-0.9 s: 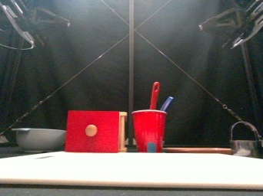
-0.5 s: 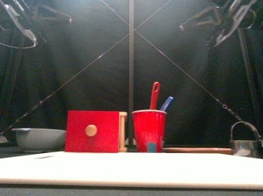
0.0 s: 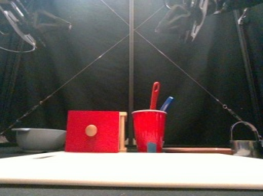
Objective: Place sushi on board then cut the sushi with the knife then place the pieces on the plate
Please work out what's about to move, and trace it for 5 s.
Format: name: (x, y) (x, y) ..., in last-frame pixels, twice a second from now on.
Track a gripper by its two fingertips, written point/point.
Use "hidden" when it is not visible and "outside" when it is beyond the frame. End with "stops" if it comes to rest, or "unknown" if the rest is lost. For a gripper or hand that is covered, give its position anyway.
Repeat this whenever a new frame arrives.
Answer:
robot's left gripper: (63, 26)/(63, 26) (63, 33)/(63, 33) (62, 37)/(62, 37) (62, 45)/(62, 45) (61, 61)/(61, 61) (61, 61)/(61, 61) (61, 60)/(61, 60) (62, 59)/(62, 59) stops
robot's right gripper: (161, 34)/(161, 34) (144, 32)/(144, 54) (123, 43)/(126, 61) (103, 68)/(116, 76) (92, 85)/(112, 92) (85, 99)/(107, 102) (86, 100)/(108, 102) (87, 104)/(109, 106) (87, 110)/(108, 111) (89, 109)/(107, 109) (98, 65)/(113, 66)

